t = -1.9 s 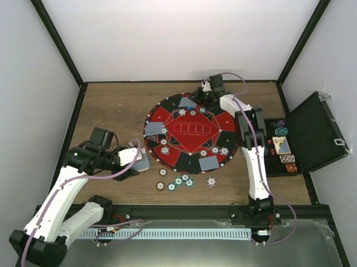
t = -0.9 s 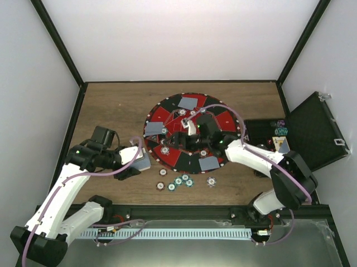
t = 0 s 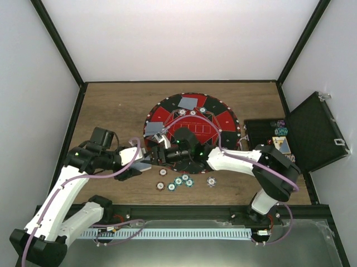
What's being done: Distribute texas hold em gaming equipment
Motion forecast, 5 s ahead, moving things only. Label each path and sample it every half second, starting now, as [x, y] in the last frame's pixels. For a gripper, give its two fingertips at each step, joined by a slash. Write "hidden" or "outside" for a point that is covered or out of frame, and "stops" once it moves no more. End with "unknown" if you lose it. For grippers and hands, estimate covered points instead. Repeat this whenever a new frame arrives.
blue-backed playing card: [143, 162] [143, 162] [144, 162] [145, 162] [145, 163] [145, 163] [145, 164] [146, 164] [150, 163] [173, 156] [194, 151]
robot's right gripper: [140, 161]/[148, 162] [137, 161]/[144, 163] [146, 159]/[150, 161] [140, 160]/[146, 162] [148, 158]/[153, 159] [147, 160]/[154, 162] [144, 160]/[150, 161] [151, 159]/[152, 160] [155, 158]/[155, 158] [166, 151]/[166, 151] [203, 151]/[203, 151]

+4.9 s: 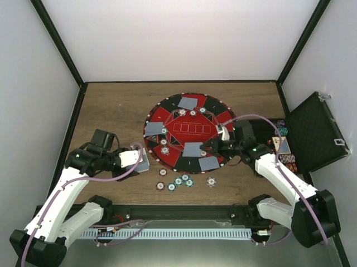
blue-backed playing card: [193, 150] [202, 159] [205, 164] stops
red-suit playing card: [141, 162] [141, 162] [141, 162] [141, 163] [141, 163] [142, 163] [146, 162] [155, 155] [168, 137] hidden hidden
robot's right gripper: [200, 148]/[200, 148] [212, 163]/[212, 163] [213, 156]/[222, 159] [173, 149]/[185, 151] [139, 161]/[149, 164] [134, 164]/[142, 167] [144, 161]/[150, 164] [152, 159]/[152, 159] [174, 139]/[174, 139] [179, 118]/[179, 118] [174, 132]/[180, 120]

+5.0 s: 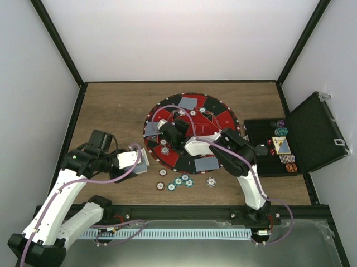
black-suit playing card: [140, 162] [140, 162] [140, 162] [140, 162] [140, 162] [141, 162] [146, 161] [147, 161] [148, 161] [154, 158] [166, 144]
robot's right gripper: [174, 132]/[180, 119] [173, 134]/[187, 119] [159, 126]/[176, 122] [142, 152]/[154, 152] [136, 161]/[147, 162] [133, 165]/[142, 167] [141, 162]/[148, 164] [143, 161]/[150, 162] [144, 161]/[150, 161] [149, 159]/[151, 159] [168, 142]/[169, 142]

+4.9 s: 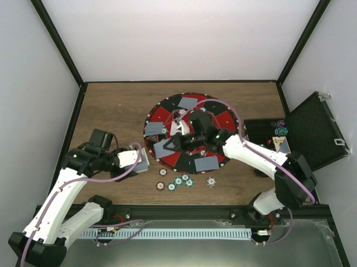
black-suit playing card: [163, 149] [182, 120] hidden hidden hidden hidden hidden hidden [186, 133] [186, 133] hidden
black-suit playing card: [140, 162] [140, 162] [140, 162] [140, 162] [140, 161] [140, 161] [140, 161] [140, 161] [141, 162] [143, 161] [147, 160]
robot's right gripper: [164, 147]/[164, 147] [192, 119]/[192, 119] [184, 129]/[186, 126] [175, 140]/[190, 127] [146, 139]/[163, 138] [140, 146]/[157, 147] [139, 145]/[155, 146] [138, 152]/[152, 153] [140, 162]/[152, 164] [134, 164]/[145, 166] [143, 161]/[150, 163]

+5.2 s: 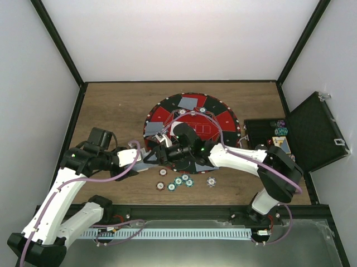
black-suit playing card: [150, 159] [156, 158] [173, 135] hidden [196, 125] hidden [196, 125] stops
blue-backed playing card: hidden [141, 161] [140, 161] [140, 160] [140, 160] [140, 160] [140, 160] [141, 160] [143, 159] [148, 157] [158, 151]
robot's right gripper: [145, 161]/[150, 162] [152, 159]/[153, 159] [172, 126]/[172, 126] [197, 120]/[197, 119] [189, 132]/[197, 123] [169, 126]/[190, 118] [146, 152]/[161, 152] [137, 161]/[148, 162] [135, 161]/[144, 164] [143, 157]/[149, 159] [151, 154]/[152, 154]

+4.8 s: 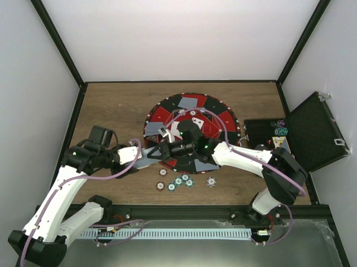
blue-backed playing card: [152, 156] [172, 142] [196, 126] [207, 120] [205, 122] [203, 124] stops
blue-backed playing card: [142, 159] [142, 159] [142, 159] [142, 159] [143, 159] [143, 159] [143, 159] [144, 158] [149, 156] [163, 148] [176, 140]
robot's right gripper: [148, 156]/[150, 156] [165, 146]/[165, 146] [204, 119]/[204, 119] [205, 122]/[207, 123] [209, 117]/[222, 121] [158, 137]/[171, 140] [142, 157]/[152, 159] [138, 160]/[147, 163] [145, 155]/[149, 157] [153, 152]/[154, 152] [176, 139]/[176, 139]

